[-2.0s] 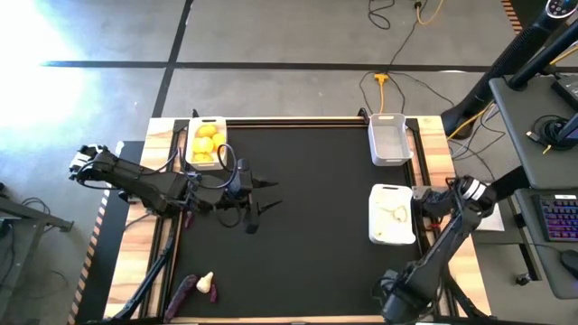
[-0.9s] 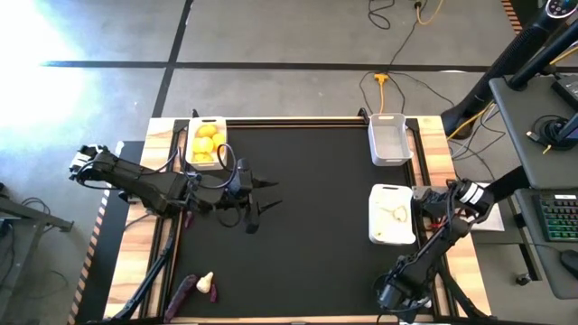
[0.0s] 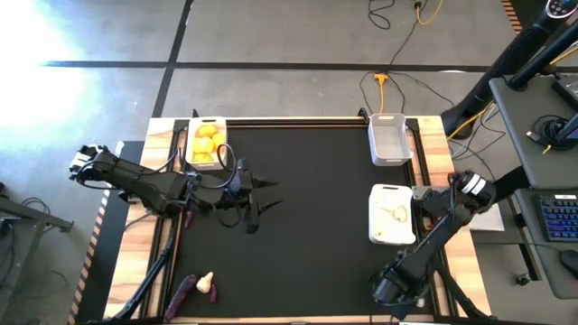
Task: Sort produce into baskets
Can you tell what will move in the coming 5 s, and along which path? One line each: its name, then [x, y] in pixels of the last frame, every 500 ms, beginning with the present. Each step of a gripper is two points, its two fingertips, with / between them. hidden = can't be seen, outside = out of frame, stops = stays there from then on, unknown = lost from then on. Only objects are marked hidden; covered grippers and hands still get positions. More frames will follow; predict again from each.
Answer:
large white garlic bulb: [205, 283] [205, 283] [205, 283] [205, 283] [205, 283] [205, 283] hidden hidden hidden [288, 204] [305, 216]
left gripper: [279, 183]/[283, 200] [279, 183]/[283, 200] [279, 184]/[283, 200] [287, 196]/[289, 211] [247, 231]/[238, 245] [220, 284]/[205, 292] [215, 283]/[202, 290] [214, 280]/[202, 286] [227, 266]/[217, 274] [279, 212]/[274, 223] [307, 212]/[302, 224]
right gripper: [396, 309]/[406, 314] [378, 232]/[386, 240] [381, 218]/[386, 228] [381, 214]/[387, 229] [366, 162]/[358, 172] [360, 161]/[350, 171] [360, 165]/[350, 175] [360, 169]/[350, 179] [357, 173]/[347, 182] [347, 202]/[347, 218] [333, 217]/[338, 235]

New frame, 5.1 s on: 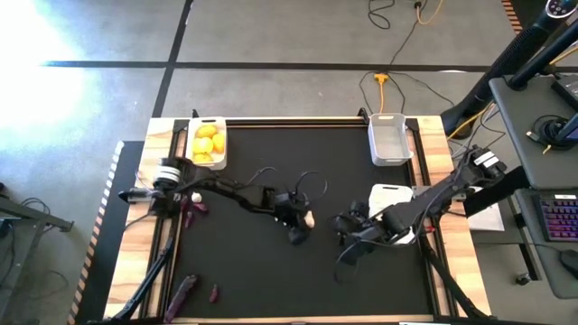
large white garlic bulb: [309, 219] hidden [318, 228] [316, 228] [313, 228] [310, 227] hidden hidden [388, 219] stops
left gripper: [311, 215]/[306, 227] [308, 216]/[303, 229] [295, 216]/[291, 230] [289, 221]/[284, 235] [284, 227]/[279, 240] [279, 233]/[274, 246] [277, 234]/[272, 246] [281, 231]/[276, 244] [285, 227]/[281, 240] [258, 209]/[255, 222] [219, 196]/[216, 209]
right gripper: [331, 219]/[336, 237] [322, 216]/[328, 236] [317, 219]/[322, 237] [314, 220]/[318, 236] [311, 221]/[315, 235] [308, 222]/[312, 234] [326, 203]/[330, 214] [384, 203]/[387, 214] [387, 213]/[390, 224] [386, 210]/[391, 227] [372, 179]/[374, 196]

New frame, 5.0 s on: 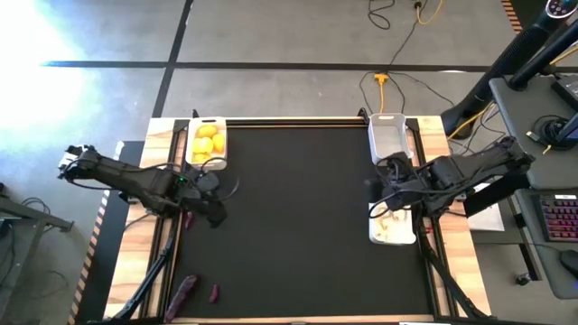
small white garlic bulb: hidden hidden hidden [196, 197] [197, 198] [201, 200] hidden [289, 204] [293, 210] [298, 220] [303, 227]
left gripper: [219, 196]/[216, 209] [203, 198]/[200, 211] [208, 195]/[204, 209] [200, 190]/[199, 206] [197, 192]/[197, 204] [201, 194]/[200, 205] [236, 196]/[234, 206] [276, 198]/[272, 208] [294, 205]/[290, 215] [300, 214]/[296, 225] [301, 217]/[295, 232]
right gripper: [372, 179]/[374, 196] [343, 181]/[342, 200] [322, 193]/[321, 211] [315, 199]/[316, 217] [315, 199]/[316, 217] [315, 199]/[316, 217] [321, 196]/[321, 214] [324, 200]/[326, 218] [323, 205]/[326, 223] [321, 209]/[325, 228] [318, 212]/[323, 230]

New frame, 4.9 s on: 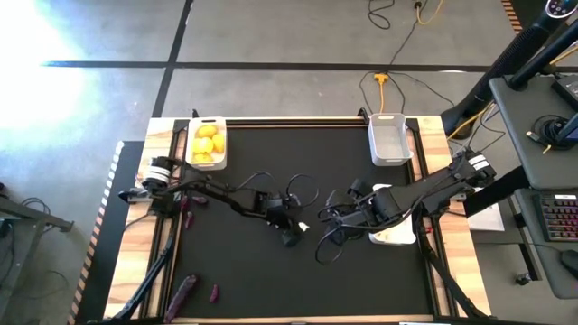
left gripper: [303, 218]/[297, 232] [291, 217]/[285, 231] [279, 211]/[273, 226] [269, 214]/[261, 231] [257, 223]/[247, 239] [255, 225]/[245, 241] [278, 218]/[275, 236] [292, 217]/[293, 235] [292, 221]/[293, 238] [290, 225]/[291, 241] [279, 223]/[280, 238]
right gripper: [320, 211]/[324, 229] [313, 215]/[317, 233] [305, 220]/[310, 238] [299, 222]/[304, 239] [298, 223]/[303, 235] [304, 219]/[308, 229] [343, 221]/[347, 230] [372, 223]/[377, 232] [381, 222]/[387, 231] [389, 221]/[396, 230] [388, 219]/[396, 231]

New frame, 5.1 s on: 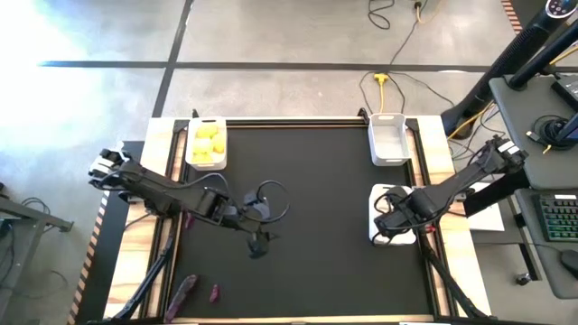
left gripper: [277, 223]/[278, 237] [238, 209]/[237, 223] [210, 199]/[207, 213] [201, 194]/[200, 209] [200, 195]/[199, 207] [203, 197]/[202, 205] [255, 195]/[254, 203] [298, 195]/[297, 203] [308, 196]/[307, 204] [309, 194]/[308, 205] [306, 188]/[306, 201]
right gripper: [388, 218]/[396, 231] [368, 199]/[370, 215] [355, 188]/[344, 197] [354, 189]/[342, 199] [354, 189]/[342, 199] [354, 189]/[342, 199] [354, 189]/[342, 199] [354, 189]/[342, 199] [354, 189]/[342, 199] [354, 189]/[341, 199] [358, 179]/[344, 187]

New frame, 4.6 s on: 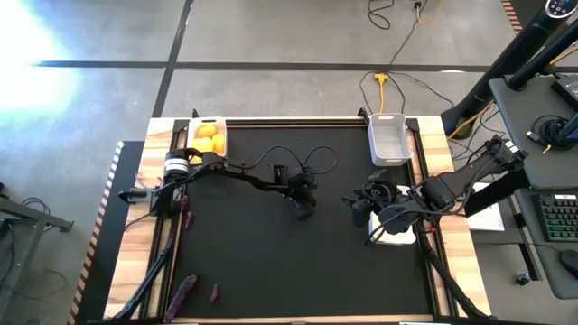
left gripper: [309, 194]/[308, 206] [306, 186]/[305, 200] [303, 178]/[302, 194] [294, 166]/[296, 182] [274, 165]/[278, 178] [264, 156]/[267, 171] [256, 155]/[259, 169] [256, 155]/[258, 169] [255, 155]/[257, 169] [248, 155]/[250, 169] [247, 158]/[249, 172]
right gripper: [354, 189]/[341, 199] [359, 177]/[345, 184] [363, 165]/[349, 170] [362, 157]/[349, 163] [347, 171]/[335, 182] [331, 185]/[322, 200] [319, 190]/[312, 208] [316, 191]/[308, 209] [303, 191]/[303, 209] [304, 192]/[307, 207] [305, 195]/[308, 204]

